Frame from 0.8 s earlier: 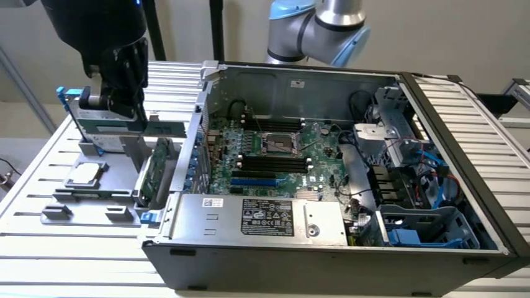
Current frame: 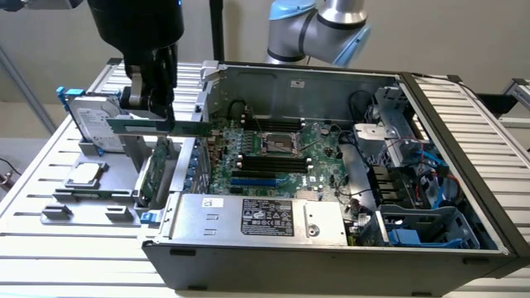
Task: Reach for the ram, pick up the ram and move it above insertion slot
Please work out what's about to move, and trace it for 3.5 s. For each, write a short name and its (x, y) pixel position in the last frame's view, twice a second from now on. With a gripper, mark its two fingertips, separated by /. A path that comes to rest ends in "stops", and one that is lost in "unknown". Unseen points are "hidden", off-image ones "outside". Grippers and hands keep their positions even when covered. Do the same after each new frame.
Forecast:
green RAM stick: (159, 127) (176, 126) (193, 125) (209, 124) (226, 123) (237, 119) (248, 115) (259, 110)
gripper: (179, 121)/(179, 122) (196, 119)/(196, 121) (212, 118)/(212, 119) (228, 116)/(228, 118) (241, 113)/(241, 114) (251, 108)/(251, 109) (259, 103)/(260, 105) (268, 99)/(269, 100)

